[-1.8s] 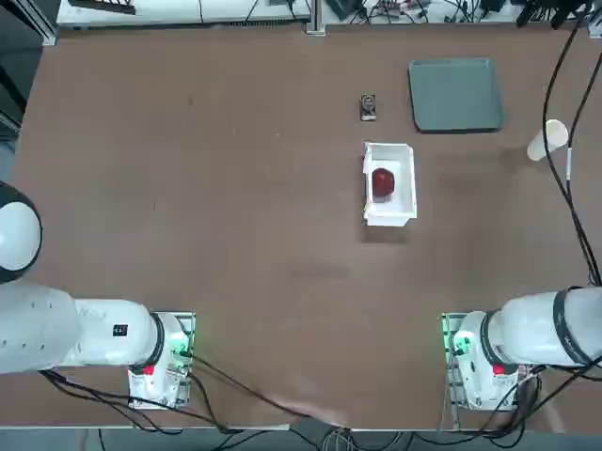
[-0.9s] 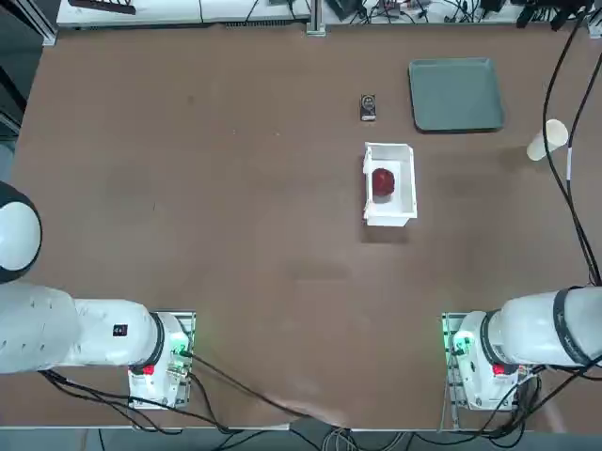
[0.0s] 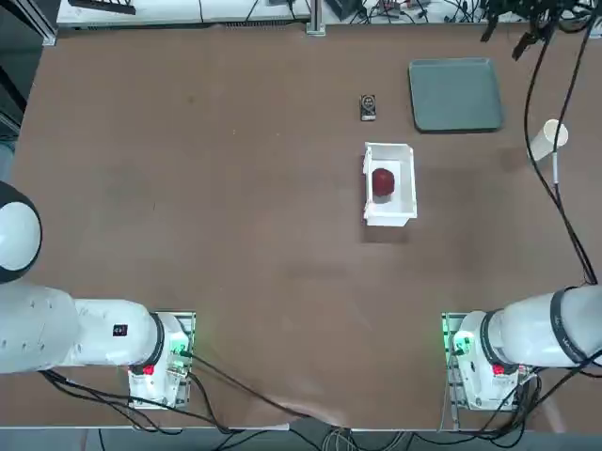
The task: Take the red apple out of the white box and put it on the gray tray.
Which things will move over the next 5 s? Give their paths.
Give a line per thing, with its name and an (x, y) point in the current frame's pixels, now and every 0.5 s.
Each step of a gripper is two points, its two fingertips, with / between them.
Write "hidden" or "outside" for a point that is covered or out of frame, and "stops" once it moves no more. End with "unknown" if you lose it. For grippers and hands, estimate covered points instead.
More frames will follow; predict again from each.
right gripper: (483, 40)/(515, 58) (462, 52)/(487, 76) (460, 55)/(482, 81) (458, 59)/(477, 87) (454, 62)/(470, 92) (446, 69)/(460, 99) (432, 81)/(444, 112) (415, 98)/(424, 129) (402, 121)/(410, 149) (394, 140)/(401, 167) (392, 149)/(397, 177)

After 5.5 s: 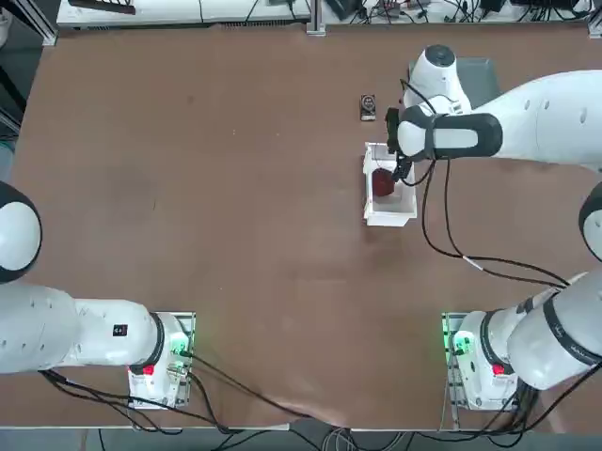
red apple: (383, 182) (383, 182) (383, 183) (383, 185) (383, 186) (383, 186) (383, 185) (389, 173) (407, 148) (443, 110) (459, 94)
right gripper: (391, 155)/(395, 181) (388, 163)/(391, 188) (385, 169)/(389, 193) (384, 173)/(388, 196) (386, 176)/(389, 198) (386, 176)/(389, 198) (387, 176)/(390, 197) (393, 163)/(397, 185) (410, 136)/(417, 160) (444, 96)/(454, 121) (458, 83)/(471, 102)

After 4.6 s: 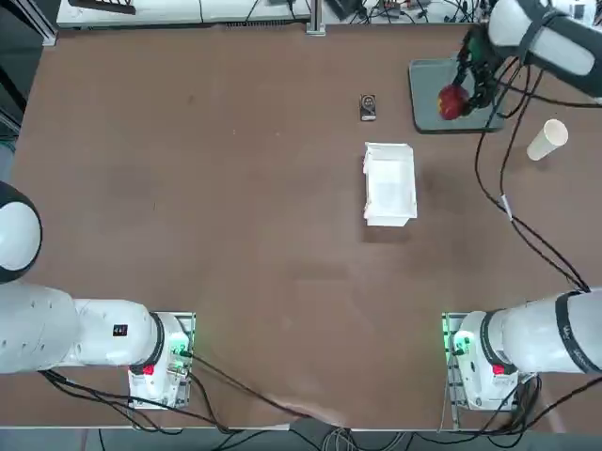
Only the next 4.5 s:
red apple: (452, 101) (461, 91) (470, 90) (475, 100) (470, 99) (468, 95) (467, 92) stops
right gripper: (453, 88)/(464, 113) (460, 81)/(473, 98) (465, 81)/(482, 91) (466, 91)/(486, 95) (461, 89)/(483, 91) (463, 83)/(486, 84) (465, 76)/(489, 76) (480, 59)/(507, 58) (486, 42)/(515, 43) (508, 28)/(541, 29)

